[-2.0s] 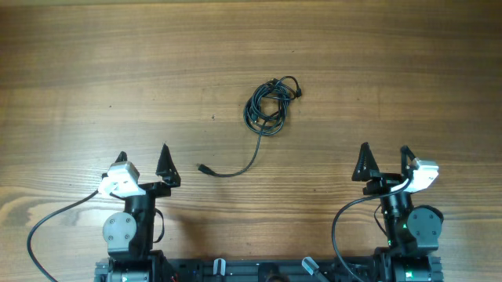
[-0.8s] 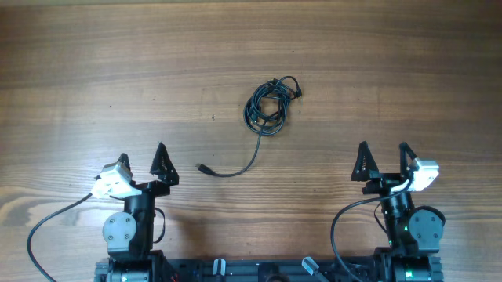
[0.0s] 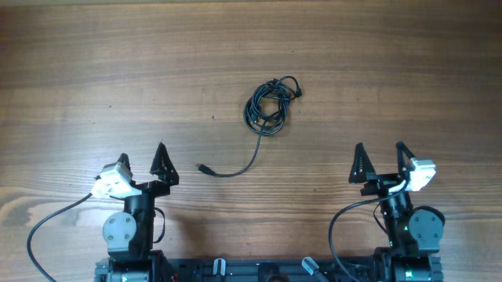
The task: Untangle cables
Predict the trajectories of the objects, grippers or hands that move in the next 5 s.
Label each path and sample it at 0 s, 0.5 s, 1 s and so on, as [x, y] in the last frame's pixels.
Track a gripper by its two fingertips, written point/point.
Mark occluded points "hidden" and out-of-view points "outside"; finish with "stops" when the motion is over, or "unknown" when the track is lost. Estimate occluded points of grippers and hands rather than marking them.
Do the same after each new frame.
tangled black cables: [265, 114] [265, 114] [265, 114] [265, 114] [265, 114] [261, 102] [248, 84] [240, 88] [245, 98] [250, 107] [244, 84]
robot's left gripper: [126, 154]/[161, 145] [128, 151]/[163, 144] [113, 120]/[155, 109] [169, 81]/[206, 73] [244, 93]/[264, 90] [252, 104]/[253, 104] [236, 78]/[237, 78] [218, 87]/[218, 87] [230, 92]/[230, 92] [239, 99]/[239, 99] [223, 76]/[223, 76]
robot's right gripper: [359, 144]/[397, 143] [346, 143]/[384, 136] [350, 117]/[389, 112] [343, 94]/[381, 91] [337, 100]/[372, 100] [337, 100]/[372, 100] [317, 86]/[343, 85] [274, 81]/[295, 81] [269, 83]/[285, 81] [267, 91]/[281, 85] [267, 100]/[286, 95]

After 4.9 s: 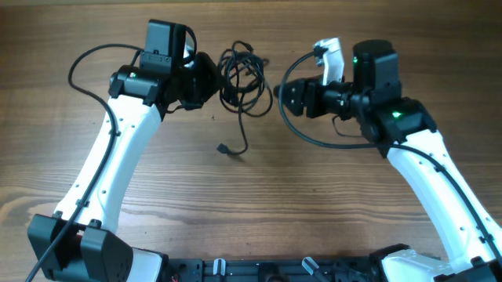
tangled black cables: [242, 85] [249, 77] [252, 91] [260, 110] [264, 118] [266, 123] [269, 127] [267, 122] [271, 112] [282, 96] [282, 91]
robot's left gripper: [223, 80]/[223, 80] [231, 74]/[231, 74] [217, 84]/[218, 84] [208, 86]/[208, 86] [237, 114]/[262, 115] [255, 120]/[280, 128] [264, 130]/[275, 134] [272, 139]/[273, 139] [267, 116]/[267, 115] [280, 93]/[280, 93] [285, 90]/[285, 89]
robot's right gripper: [274, 93]/[294, 88] [266, 100]/[284, 98] [300, 95]/[300, 95] [330, 105]/[331, 105] [300, 126]/[300, 126] [297, 117]/[297, 117] [297, 113]/[297, 113] [311, 102]/[311, 102] [327, 107]/[335, 115] [300, 90]/[303, 95] [286, 78]/[286, 79]

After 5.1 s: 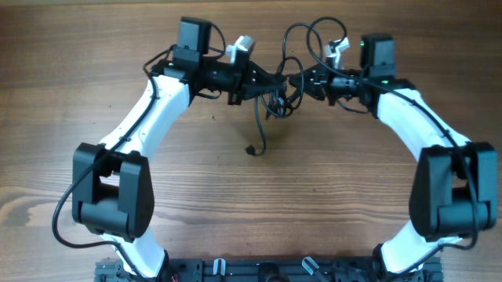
tangled black cables: [282, 91] [272, 95] [263, 99] [254, 103] [275, 90] [274, 87] [272, 81] [273, 60] [275, 63] [297, 66] [324, 77]
robot's left gripper: [279, 85]/[279, 85] [261, 97]/[261, 97] [255, 105]/[256, 105] [243, 110]/[243, 109] [262, 95]/[262, 95] [263, 90]/[263, 90] [263, 87]/[263, 87] [268, 52]/[268, 51] [275, 54]/[275, 54] [274, 56]/[274, 56] [271, 85]/[271, 84]
robot's right gripper: [293, 80]/[293, 81] [328, 68]/[327, 69] [363, 50]/[362, 51] [349, 51]/[346, 63] [312, 79]/[317, 82] [293, 100]/[299, 99] [291, 98]/[294, 98] [288, 92]/[295, 94] [284, 73]/[291, 77] [336, 71]/[336, 71] [413, 60]/[413, 60]

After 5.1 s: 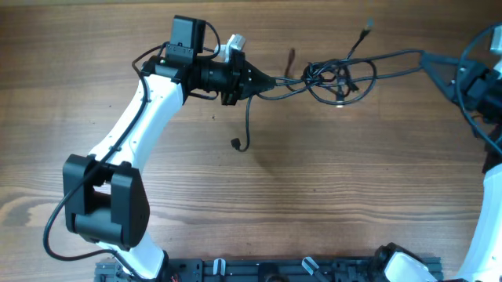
tangled black cables: [329, 80] [260, 73] [277, 78] [274, 80] [275, 80] [290, 87] [302, 93] [300, 95] [299, 96] [298, 98] [295, 96]
robot's left gripper: [272, 84]/[272, 84] [260, 64]/[260, 64] [264, 57]/[264, 57] [264, 58]/[264, 57] [264, 58]/[264, 58] [260, 62]/[260, 61] [251, 91]/[251, 90] [258, 43]/[258, 43] [269, 42]/[269, 42] [285, 72]/[285, 72] [284, 71]/[284, 71]
robot's right gripper: [424, 58]/[424, 58] [369, 67]/[369, 69] [317, 91]/[324, 91] [285, 81]/[296, 78] [289, 79]/[289, 79] [343, 67]/[343, 67] [416, 52]/[416, 52] [387, 92]/[396, 101] [342, 75]/[358, 76] [322, 78]/[334, 82] [309, 88]/[320, 94]

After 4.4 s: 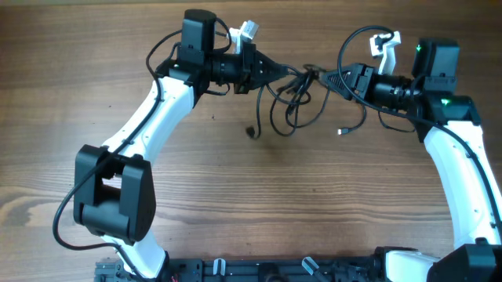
tangled black cables: [298, 98] [296, 96] [293, 94] [289, 95] [284, 95] [286, 96] [286, 95] [277, 98] [268, 109] [267, 116] [253, 131]
robot's left gripper: [286, 73]/[286, 73] [284, 71]/[285, 71] [282, 69]/[283, 68] [270, 87]/[270, 87] [254, 69]/[255, 69] [273, 73]/[273, 73] [278, 69]/[278, 69] [265, 62]/[265, 62] [245, 90]/[259, 73] [170, 113]/[190, 91] [168, 109]/[193, 88]
robot's right gripper: [324, 77]/[336, 81] [313, 88]/[322, 93] [296, 96]/[296, 96] [300, 121]/[300, 121] [295, 123]/[307, 124] [301, 81]/[314, 90] [280, 93]/[280, 93] [269, 100]/[269, 100] [282, 92]/[283, 93] [262, 114]/[263, 114] [196, 131]/[226, 125]

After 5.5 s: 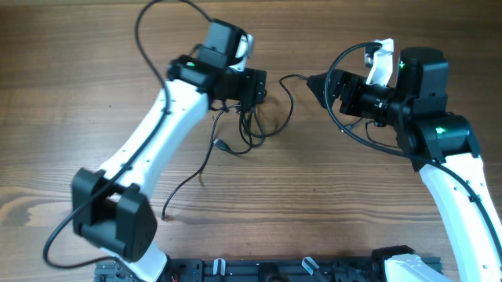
tangled black cables: [253, 127] [251, 124] [252, 120] [253, 117] [257, 112] [268, 101] [262, 103] [242, 114] [238, 114] [240, 110] [270, 99]
robot's left gripper: [228, 81]/[261, 86] [245, 92]/[246, 92] [236, 73]/[236, 73] [247, 77]/[247, 77] [250, 77]/[250, 77] [243, 80]/[243, 80] [231, 97]/[232, 97] [214, 95]/[215, 95] [216, 95]/[216, 94] [216, 95]/[217, 95] [223, 99]/[224, 99]
robot's right gripper: [310, 81]/[339, 88] [306, 88]/[335, 96] [272, 77]/[289, 82] [254, 82]/[261, 84] [253, 79]/[260, 81] [289, 64]/[289, 64] [402, 48]/[402, 49] [283, 83]/[296, 89] [234, 111]/[242, 108] [245, 95]/[245, 95] [373, 50]/[373, 50]

